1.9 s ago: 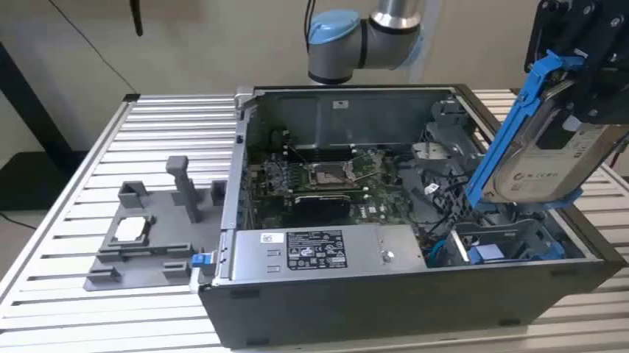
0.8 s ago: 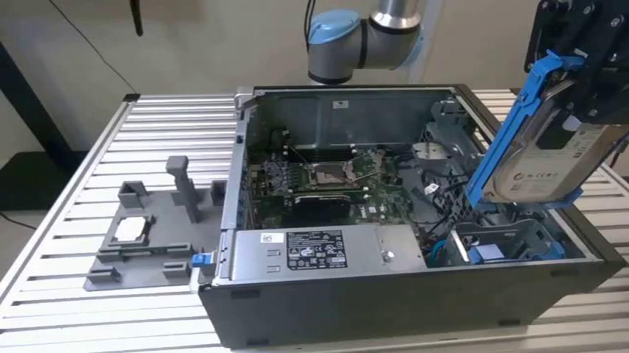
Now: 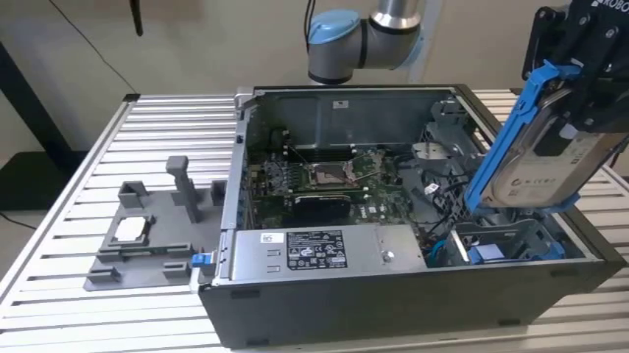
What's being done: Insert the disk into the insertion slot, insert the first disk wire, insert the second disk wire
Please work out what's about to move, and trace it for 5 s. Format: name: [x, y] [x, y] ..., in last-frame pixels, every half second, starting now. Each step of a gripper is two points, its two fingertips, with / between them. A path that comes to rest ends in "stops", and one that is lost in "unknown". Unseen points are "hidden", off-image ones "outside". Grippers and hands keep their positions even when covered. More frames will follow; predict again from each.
hard disk in blue caddy: [553, 146] [551, 152] [548, 159] [547, 162] [547, 162] [547, 162] [546, 165] [544, 168] [541, 172] [538, 177] [536, 181]
gripper: [528, 138]/[543, 154] [527, 146]/[542, 161] [526, 151]/[539, 167] [526, 152]/[539, 168] [526, 152]/[539, 168] [526, 153]/[539, 168] [524, 155]/[537, 171] [522, 158]/[535, 174] [519, 162]/[532, 178] [517, 166]/[530, 182] [514, 172]/[526, 188]

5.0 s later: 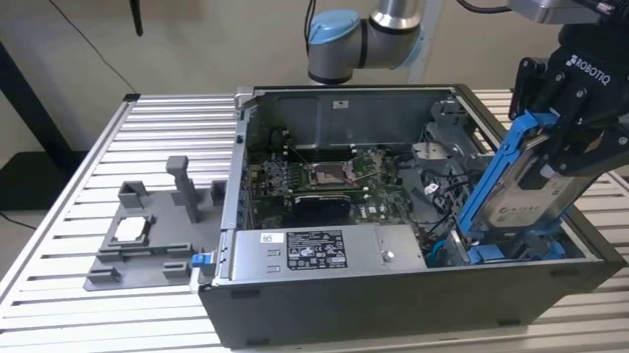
hard disk in blue caddy: [536, 181] [534, 188] [533, 191] [531, 194] [529, 198] [526, 202] [517, 214] [490, 250] [485, 257] stops
gripper: [514, 172]/[526, 188] [514, 177]/[526, 193] [514, 181]/[526, 197] [513, 183]/[524, 199] [509, 188]/[521, 204] [506, 194]/[517, 209] [504, 196]/[515, 213] [504, 191]/[519, 212] [503, 185]/[517, 207] [506, 179]/[519, 200] [515, 177]/[529, 198]

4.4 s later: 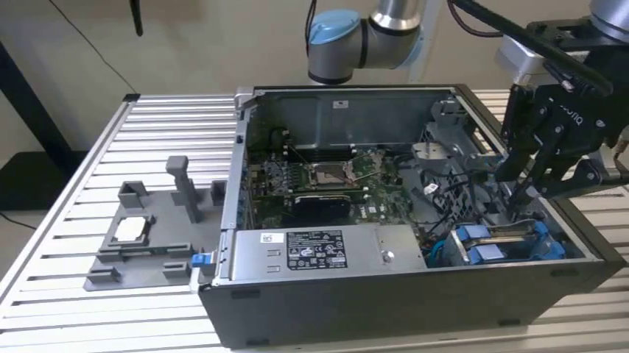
gripper: [504, 179]/[517, 201] [513, 177]/[527, 199] [518, 177]/[532, 198] [516, 177]/[531, 198] [519, 176]/[534, 197] [520, 175]/[535, 196] [519, 176]/[532, 193] [522, 180]/[526, 186] [528, 187]/[533, 193] [534, 192]/[539, 198] [533, 193]/[539, 199]

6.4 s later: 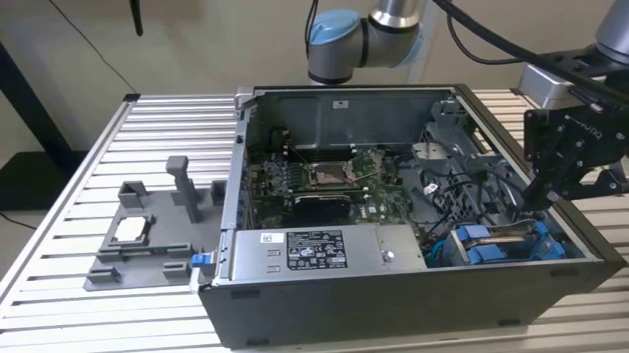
gripper: [530, 202]/[536, 208] [528, 206]/[533, 212] [525, 210]/[530, 216] [524, 214]/[529, 220] [523, 217]/[528, 223] stops

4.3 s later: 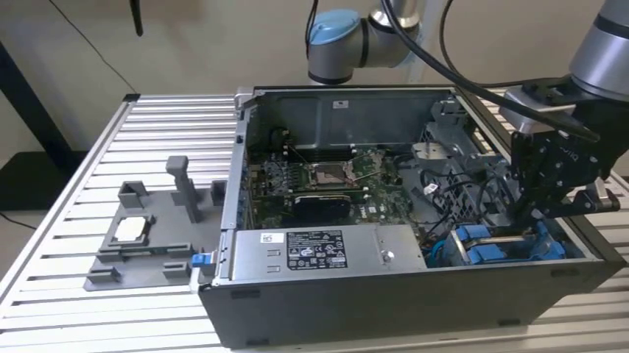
gripper: [519, 218]/[523, 223] [519, 217]/[523, 223] [518, 218]/[523, 224] [517, 217]/[521, 223] [516, 219]/[520, 225] [516, 222]/[520, 227] [516, 222]/[521, 229] [520, 213]/[528, 223] [522, 209]/[531, 219] [525, 205]/[534, 215] [528, 201]/[537, 212]

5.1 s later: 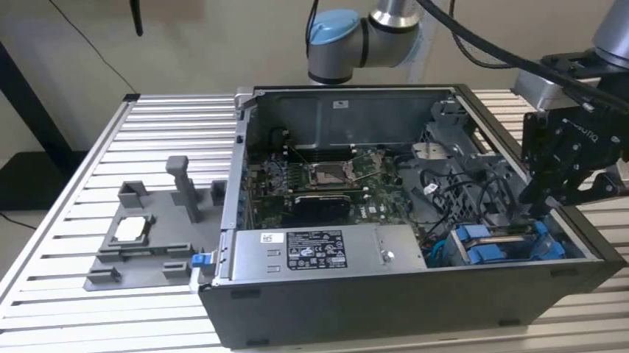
gripper: [528, 200]/[537, 211] [528, 196]/[537, 207] [521, 192]/[530, 203] [512, 188]/[521, 198] [502, 183]/[510, 193] [495, 177]/[503, 187] [487, 170]/[494, 180] [481, 166]/[489, 176] stops

